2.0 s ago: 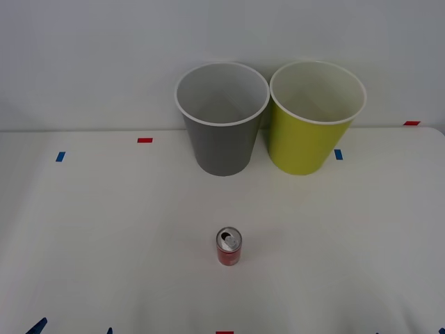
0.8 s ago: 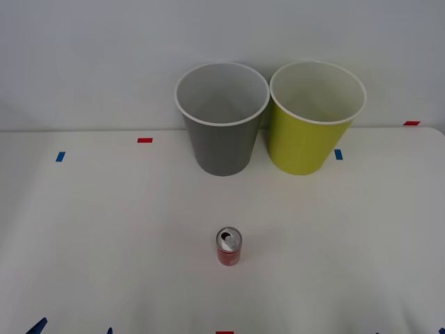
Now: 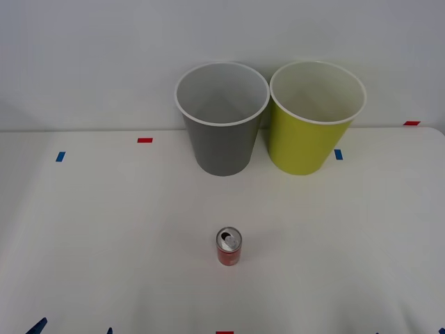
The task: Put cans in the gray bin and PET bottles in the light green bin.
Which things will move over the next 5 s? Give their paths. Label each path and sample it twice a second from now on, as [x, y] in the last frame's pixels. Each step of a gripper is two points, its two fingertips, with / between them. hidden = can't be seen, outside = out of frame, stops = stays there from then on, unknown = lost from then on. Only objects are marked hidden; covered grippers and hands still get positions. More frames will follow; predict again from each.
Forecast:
robot's right gripper: outside/[439, 331] outside/[439, 331] outside/[439, 331] outside/[418, 329] outside/[359, 307] [281, 313]/[324, 283] [251, 288]/[291, 258] [230, 276]/[269, 246] [216, 263]/[254, 234] [212, 257]/[250, 228] [208, 250]/[245, 222]

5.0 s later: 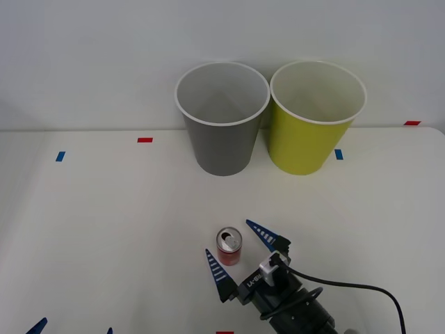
red soda can: [229, 246] [233, 243] [236, 244] [236, 226] [236, 194] [232, 151] [229, 113] [226, 78] [223, 48] stops
robot's right gripper: [208, 250]/[245, 222] [219, 239]/[233, 229] [227, 233]/[227, 233] [227, 213]/[228, 212] [229, 191]/[230, 190] [225, 145]/[226, 145] [217, 89]/[218, 88] [210, 44]/[211, 44] [211, 33]/[212, 32] [209, 31]/[209, 31] [212, 33]/[213, 32]

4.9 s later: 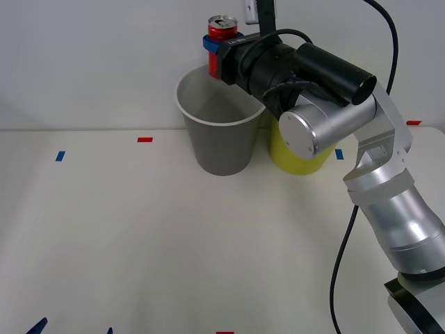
robot's right gripper: [212, 33]/[213, 32] [212, 33]/[215, 32] [189, 36]/[226, 24] [221, 69]/[259, 54] [273, 133]/[311, 120] [309, 177]/[347, 168] [316, 189]/[355, 178] [331, 229]/[369, 221] [352, 271]/[392, 264] [370, 302]/[412, 298] [381, 316]/[425, 313]

